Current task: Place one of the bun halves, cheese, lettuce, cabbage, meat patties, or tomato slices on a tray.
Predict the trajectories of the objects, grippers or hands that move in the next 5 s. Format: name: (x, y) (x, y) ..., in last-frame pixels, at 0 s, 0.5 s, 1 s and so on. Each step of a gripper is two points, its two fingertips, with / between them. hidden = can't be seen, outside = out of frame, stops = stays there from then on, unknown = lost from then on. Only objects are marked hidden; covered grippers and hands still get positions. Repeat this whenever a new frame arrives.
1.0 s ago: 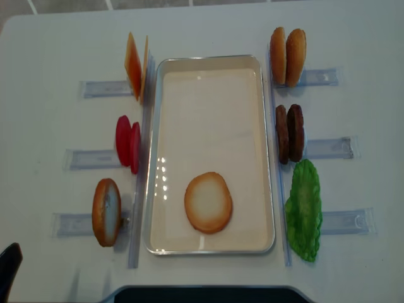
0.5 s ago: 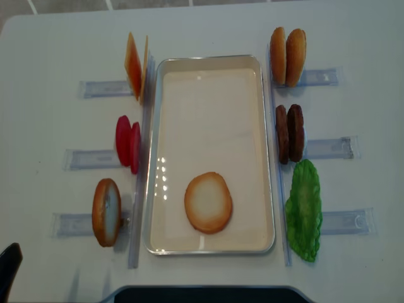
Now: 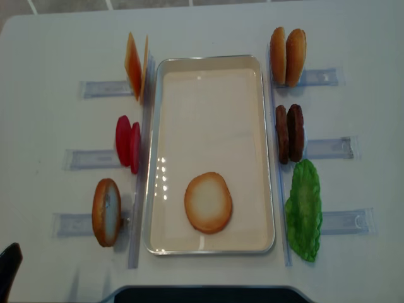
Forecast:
green lettuce leaf: (307, 207) (307, 207) (307, 207) (307, 207) (307, 207) (307, 207) (307, 207) (307, 207) (307, 207) (285, 196) (259, 183)
right gripper: outside outside outside outside outside (366, 171)/(371, 177) (312, 182)/(318, 189) (301, 181)/(311, 192) (290, 180)/(305, 195) (275, 175)/(287, 187) (259, 168)/(266, 177)

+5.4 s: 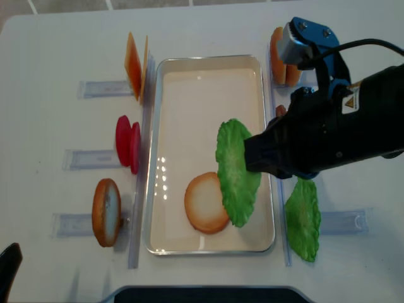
green lettuce leaf: (238, 172) (191, 192) (186, 193) (192, 192) (198, 194) (204, 200) (208, 203) stops
right gripper: (247, 163)/(250, 169) (198, 178)/(201, 184) (192, 179)/(195, 185) (198, 177)/(201, 183) (206, 178)/(209, 185) (212, 179)/(223, 184) (215, 176)/(238, 178) outside outside outside outside

